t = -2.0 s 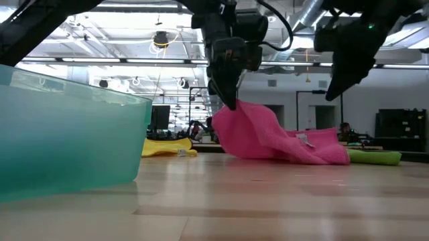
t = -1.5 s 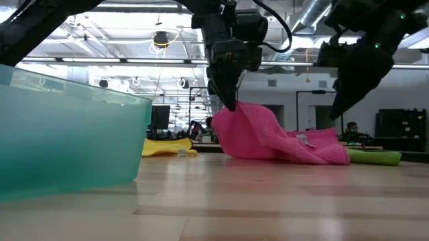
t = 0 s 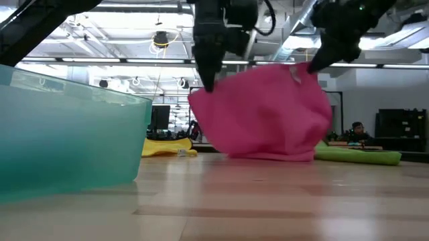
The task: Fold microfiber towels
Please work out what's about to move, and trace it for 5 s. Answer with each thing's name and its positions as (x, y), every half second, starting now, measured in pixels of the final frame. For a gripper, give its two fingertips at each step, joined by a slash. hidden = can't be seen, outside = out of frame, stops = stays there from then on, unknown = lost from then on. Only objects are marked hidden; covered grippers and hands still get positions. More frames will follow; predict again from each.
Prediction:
pink microfiber towel: (265, 112) (257, 103) (249, 93) (253, 115) (257, 137) (261, 140) (265, 143) (265, 149) (265, 153) stops
robot's left gripper: (208, 91)/(208, 91) (201, 69)/(201, 69) (198, 55)/(198, 55) (160, 109)/(160, 109) (171, 121)/(171, 121) (197, 125)/(197, 125) (203, 128)/(203, 128) (200, 127)/(201, 129) (221, 127)/(222, 125) (204, 149)/(203, 150) (222, 138)/(221, 140)
robot's right gripper: (310, 71)/(311, 72) (310, 55)/(310, 55) (318, 61)/(319, 61) (349, 78)/(350, 79) (353, 114)/(353, 114) (338, 122)/(339, 122) (337, 123)/(338, 123) (338, 129)/(344, 129) (334, 121)/(342, 123) stops

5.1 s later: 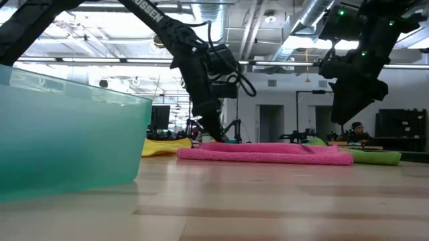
pink microfiber towel: (265, 153) (265, 153) (264, 153) (252, 152) (245, 152) stops
robot's left gripper: (220, 140)/(220, 141) (221, 141)/(219, 142) (216, 145)/(216, 145) (200, 127)/(200, 127) (202, 143)/(202, 143) (198, 116)/(200, 114) (190, 128)/(193, 124) (177, 144)/(181, 142) (166, 154)/(170, 152) (174, 148)/(179, 146) (161, 159)/(167, 158)
robot's right gripper: (334, 121)/(341, 123) (332, 120)/(338, 122) (332, 120)/(338, 122) (332, 120)/(338, 122) (325, 116)/(331, 120) (319, 137)/(326, 140) (323, 128)/(329, 133) (322, 138)/(329, 143) (309, 124)/(316, 132) (300, 149)/(307, 152) (310, 152)/(316, 153)

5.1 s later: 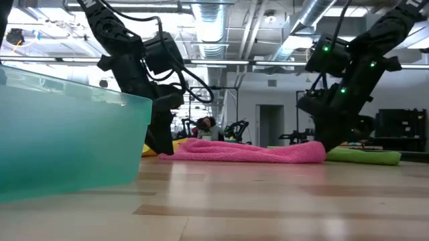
pink microfiber towel: (244, 152) (242, 152) (242, 153) (242, 155) (240, 155) (245, 155) (247, 155) (248, 155) (249, 154) (244, 152) (230, 149)
robot's left gripper: (160, 161)/(165, 159) (185, 122)/(192, 119) (183, 153)/(189, 150) (177, 160)/(184, 158) (205, 128)/(212, 124) (195, 159)/(201, 156) (210, 132)/(216, 128) stops
robot's right gripper: (315, 152)/(321, 153) (290, 128)/(295, 131) (287, 156)/(292, 158) (301, 148)/(307, 149) (297, 128)/(301, 131) (326, 161)/(330, 162) (330, 139)/(344, 147) (314, 157)/(333, 164) (316, 155)/(320, 157) (292, 130)/(293, 130) (249, 131)/(250, 132)

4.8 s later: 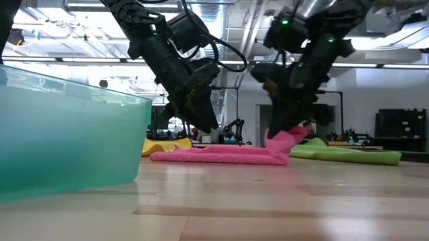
pink microfiber towel: (237, 151) (219, 147) (212, 149) (206, 151) (200, 153) (203, 153) (215, 154) (220, 154) (220, 154) (220, 154) (224, 154)
robot's left gripper: (210, 131)/(216, 128) (209, 132)/(214, 129) (179, 97)/(184, 94) (176, 93)/(181, 89) (177, 92)/(182, 88) (183, 88)/(187, 83) (184, 87)/(189, 82) (176, 101)/(181, 96) (156, 145)/(163, 141) (158, 157)/(165, 154) (167, 154)/(167, 154)
robot's right gripper: (269, 136)/(271, 137) (227, 128)/(229, 129) (211, 124)/(212, 125) (203, 128)/(207, 132) (204, 108)/(216, 120) (225, 141)/(235, 144) (254, 150)/(264, 150) (244, 124)/(255, 126) (259, 85)/(269, 91) (265, 80)/(274, 86) (236, 107)/(240, 114)

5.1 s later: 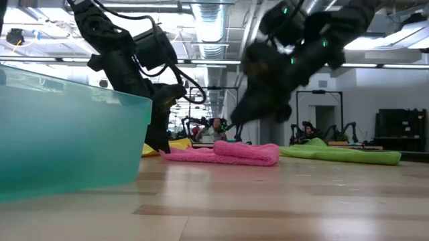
pink microfiber towel: (225, 154) (227, 154) (231, 150) (237, 148) (250, 145) (262, 147) (281, 144) (287, 143) (296, 138) (298, 148) (298, 155)
robot's left gripper: (168, 154)/(168, 154) (171, 151)/(171, 151) (196, 124)/(196, 124) (216, 118)/(216, 118) (252, 114)/(252, 113) (263, 119)/(263, 119) (291, 116)/(291, 116) (295, 116)/(297, 115) (305, 103)/(307, 101) (301, 106)/(307, 100) (274, 99)/(280, 94)
robot's right gripper: (233, 120)/(235, 125) (227, 155)/(228, 156) (249, 131)/(250, 132) (252, 152)/(253, 153) (261, 125)/(261, 125) (285, 92)/(286, 93) (289, 91)/(290, 92) (292, 90)/(293, 92) (304, 76)/(305, 78) (320, 88)/(321, 93) (316, 116)/(320, 122)

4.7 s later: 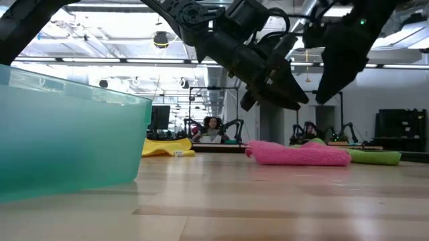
pink microfiber towel: (298, 155) (298, 155) (298, 155) (298, 155) (299, 153) (305, 148) (310, 149) stops
robot's left gripper: (300, 106)/(307, 101) (264, 75)/(269, 69) (256, 65)/(260, 59) (256, 66)/(260, 59) (256, 66)/(260, 59) (255, 69)/(260, 62) (269, 88)/(272, 83) (286, 130)/(287, 128) (291, 113)/(292, 112) (299, 120)/(299, 120) (291, 130)/(291, 130)
robot's right gripper: (318, 101)/(320, 103) (313, 124)/(319, 130) (313, 132)/(319, 136) (308, 144)/(314, 147) (311, 143)/(312, 143) (323, 130)/(323, 131) (329, 135)/(329, 135) (337, 138)/(338, 138) (340, 152)/(341, 152) stops

